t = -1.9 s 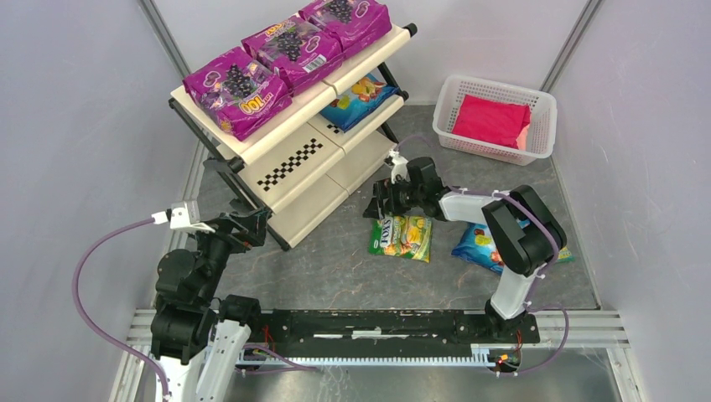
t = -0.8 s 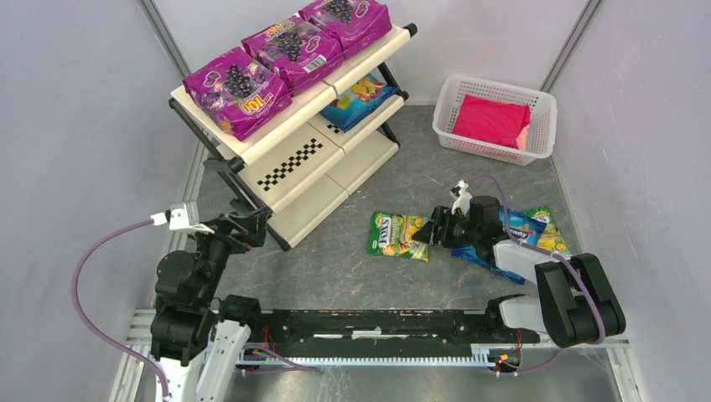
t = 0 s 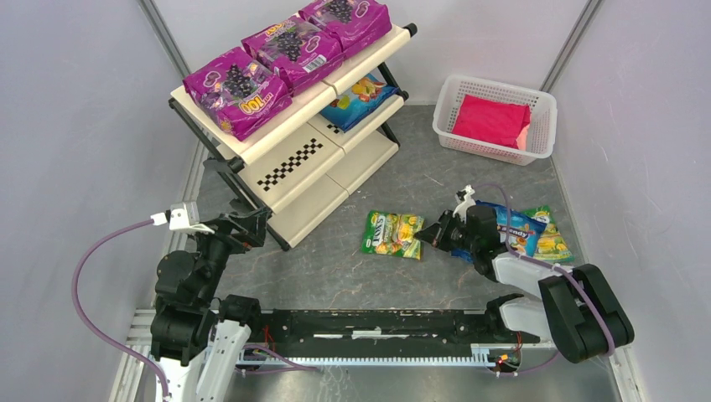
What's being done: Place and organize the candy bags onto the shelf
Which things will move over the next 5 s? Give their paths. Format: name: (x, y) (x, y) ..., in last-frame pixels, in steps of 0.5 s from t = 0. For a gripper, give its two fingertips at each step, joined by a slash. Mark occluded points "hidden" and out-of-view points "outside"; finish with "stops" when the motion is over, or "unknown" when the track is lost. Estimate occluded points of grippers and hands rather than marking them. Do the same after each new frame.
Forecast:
green and yellow candy bag: (392, 234) (383, 204) (372, 160) (367, 153) (363, 146) stops
robot's right gripper: (416, 236)/(416, 236) (405, 202)/(405, 202) (387, 154)/(387, 154) (373, 154)/(373, 154) (372, 146)/(372, 146) (369, 146)/(373, 153) (392, 204)/(407, 205) (455, 222)/(487, 223) (467, 209)/(499, 213) (471, 208)/(491, 209) (461, 206)/(461, 206)

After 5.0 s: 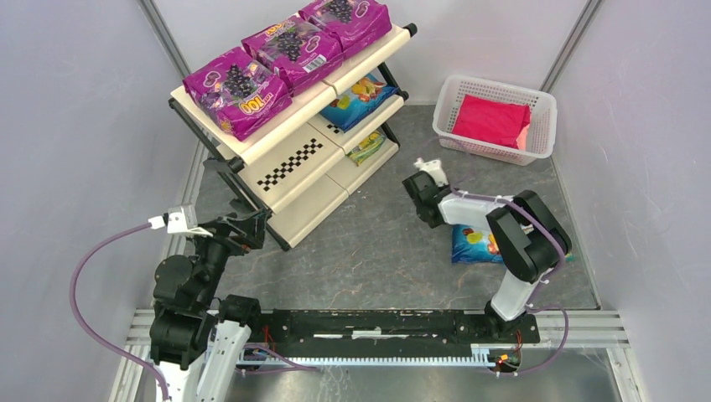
blue candy bag: (489, 232) (398, 205) (385, 207) (384, 207) (379, 206) (379, 207) (387, 223) (395, 211) (359, 178) (322, 158) (305, 151)
robot's right gripper: (454, 206)/(454, 206) (361, 224)/(364, 221) (369, 208)/(391, 193) (409, 206)/(426, 214) (397, 201)/(410, 210) (400, 209)/(402, 211) (406, 222)/(406, 222) (409, 206)/(409, 206) (369, 156)/(369, 156) (320, 127)/(320, 127) (320, 137)/(320, 137)

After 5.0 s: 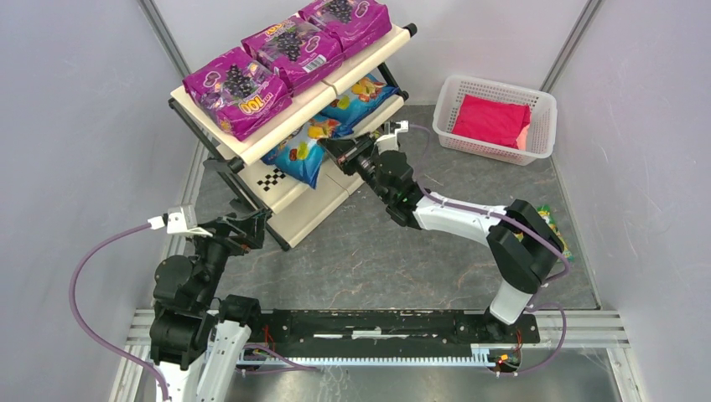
robot's right gripper: (320, 139)/(320, 139) (319, 150)/(319, 150) (308, 146)/(308, 146) (320, 162)/(339, 167) (426, 212)/(457, 203) (495, 231)/(516, 217) (514, 236)/(526, 228) (515, 229)/(515, 229) (436, 230)/(436, 230) (469, 212)/(494, 207) (502, 216)/(522, 212)

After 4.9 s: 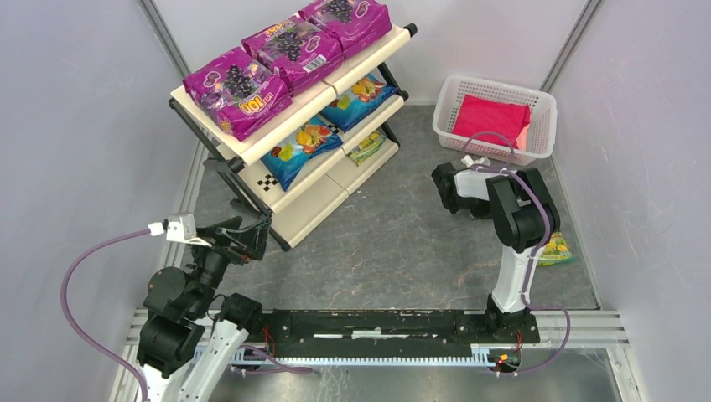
green and yellow candy bag: (539, 237) (539, 237) (538, 236) (492, 218) (416, 241) (401, 244) (400, 244) (395, 245) (394, 244) (383, 239) (359, 202)
robot's left gripper: (240, 217)/(268, 218) (242, 218)/(270, 219) (240, 217)/(267, 218) (236, 218)/(264, 218) (236, 216)/(265, 214) (227, 216)/(256, 211) stops
robot's right gripper: (500, 214)/(521, 211) (512, 222)/(524, 219) (512, 220)/(512, 220) (458, 216)/(458, 216) (387, 255)/(388, 254) (381, 243)/(394, 232) (420, 246)/(433, 245) (415, 245)/(425, 245) (417, 246)/(419, 246) (402, 240)/(402, 240) (374, 190)/(374, 190)

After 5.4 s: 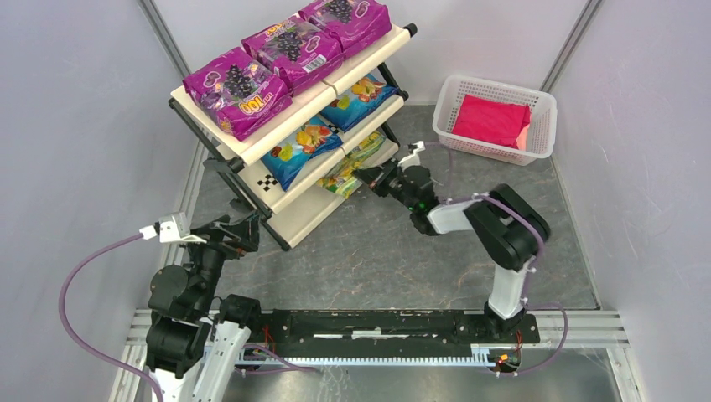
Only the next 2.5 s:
robot's left gripper: (227, 216)/(256, 210) (228, 214)/(258, 208) (229, 214)/(258, 208) (228, 215)/(257, 208) (192, 201)/(222, 202) (164, 181)/(196, 194)
robot's right gripper: (354, 173)/(354, 173) (344, 175)/(344, 175) (336, 168)/(340, 172) (355, 191)/(379, 191) (404, 195)/(434, 179) (481, 169)/(521, 147)

